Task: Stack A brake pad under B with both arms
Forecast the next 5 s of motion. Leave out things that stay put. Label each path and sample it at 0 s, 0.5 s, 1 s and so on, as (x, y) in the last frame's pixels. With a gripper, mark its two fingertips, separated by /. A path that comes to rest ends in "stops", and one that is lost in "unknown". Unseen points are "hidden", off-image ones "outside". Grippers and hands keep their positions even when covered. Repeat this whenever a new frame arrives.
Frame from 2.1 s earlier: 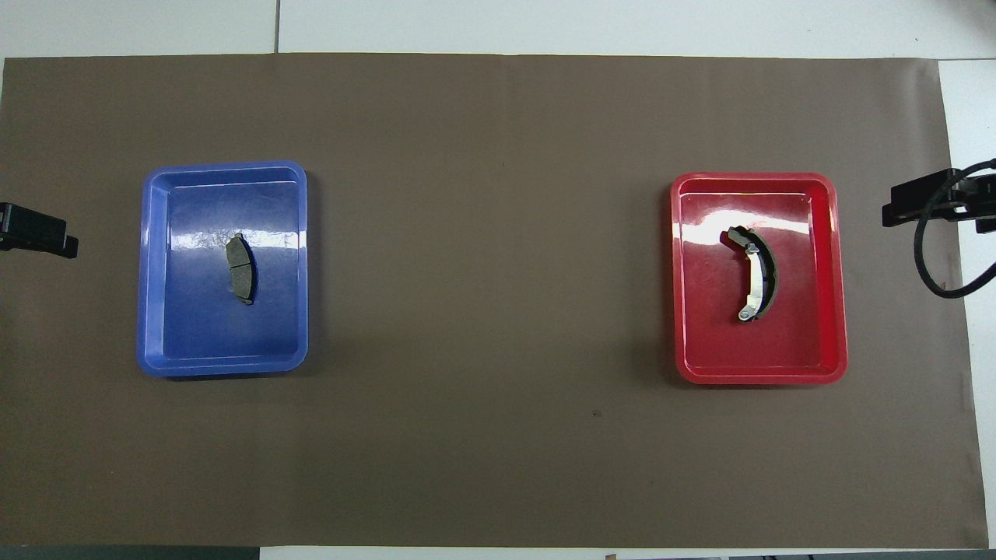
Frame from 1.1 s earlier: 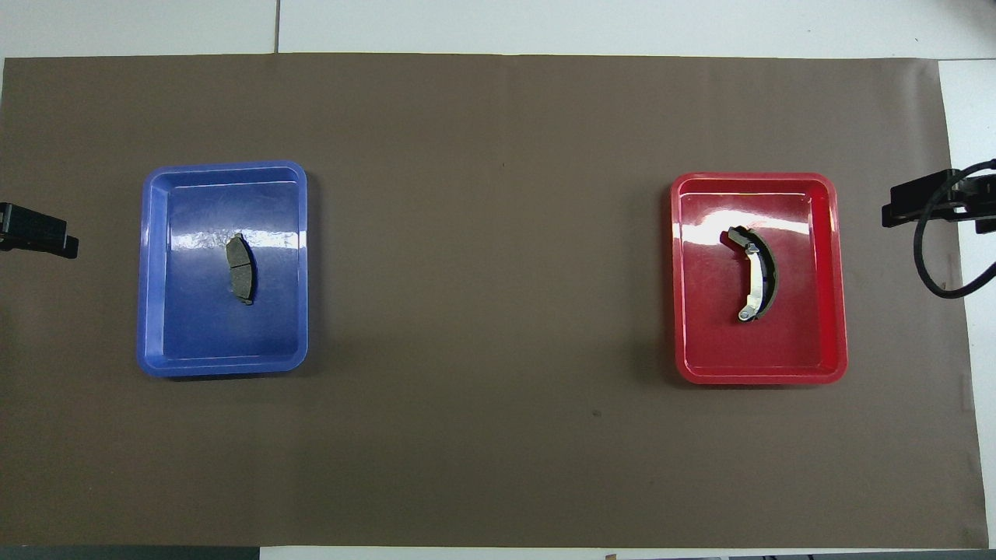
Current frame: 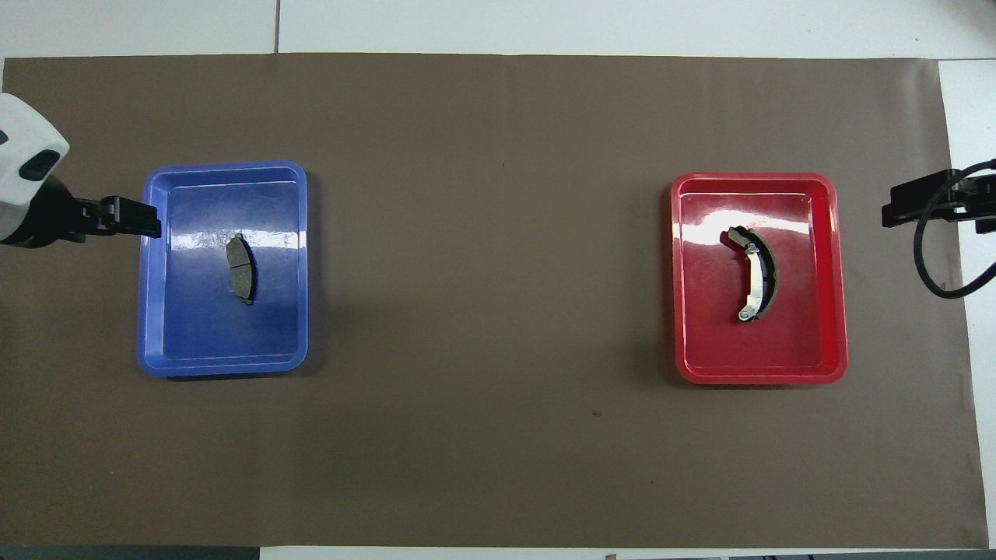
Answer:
small dark brake pad: (241, 269) (241, 269) (241, 269) (242, 269) (244, 250) (322, 235) (450, 258) (472, 266) (487, 272) stops
curved black and silver brake shoe: (755, 274) (755, 274) (755, 274) (755, 274) (755, 274) (755, 274) (754, 274) (752, 275) (743, 266) (695, 240) (590, 235)
robot's left gripper: (142, 226)/(68, 231) (237, 239)/(180, 250) (259, 254)/(208, 264) (255, 265)/(222, 272) (240, 245)/(216, 250) (335, 232)/(310, 232) (466, 256)/(442, 256) (506, 273)/(473, 270) (464, 245)/(406, 247) (286, 211)/(218, 218) (117, 243)/(39, 245)
robot's right gripper: (981, 221)/(892, 215) (981, 221)/(891, 215) (948, 224)/(865, 219) (848, 236)/(782, 235) (802, 254)/(744, 257) (789, 262)/(736, 265) (790, 271)/(743, 276) (783, 273)/(742, 278) (771, 267)/(747, 270) (720, 234)/(693, 238) (605, 231)/(578, 234)

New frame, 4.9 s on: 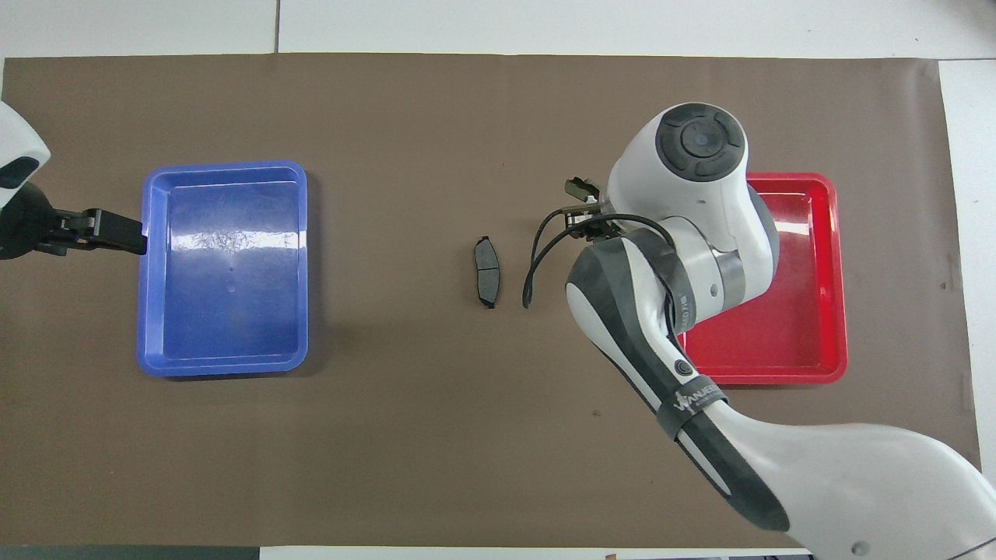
curved black and silver brake shoe: (599, 233) (537, 246) (498, 254) (490, 263) stops
robot's left gripper: (136, 242)/(59, 244) (41, 246)/outside (52, 254)/outside stops
robot's right gripper: (619, 230)/(592, 232) (559, 240)/(533, 243) (521, 248)/(496, 251) (513, 259)/(488, 263) (516, 264)/(492, 267) (517, 266)/(493, 269) (525, 264)/(485, 269) (554, 233)/(497, 236) (723, 199)/(656, 190) (869, 213)/(795, 203) (953, 251)/(867, 239)

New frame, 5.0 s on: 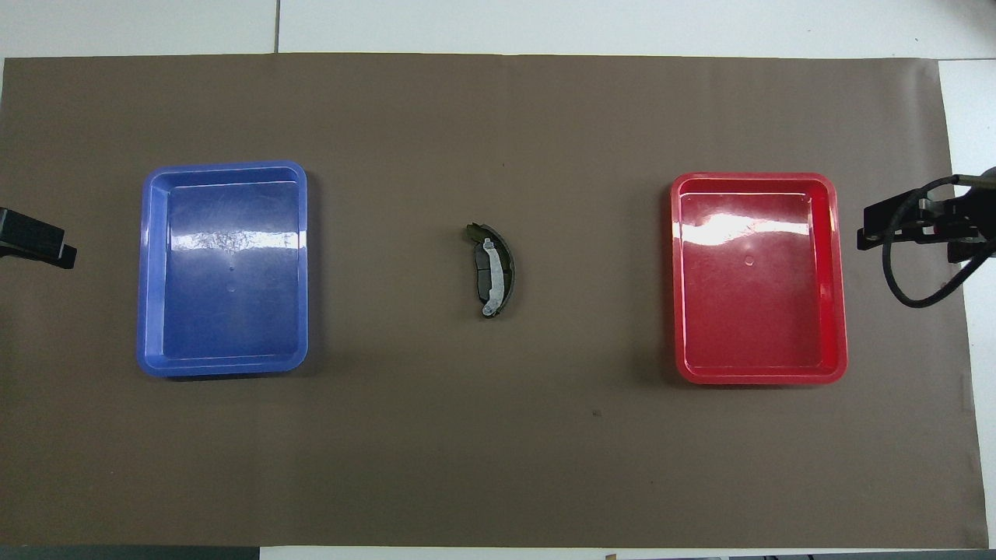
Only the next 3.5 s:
robot's right gripper: (953, 251)/(867, 239) (957, 246)/(868, 239) (979, 245)/(885, 242) (974, 245)/(880, 243) stops

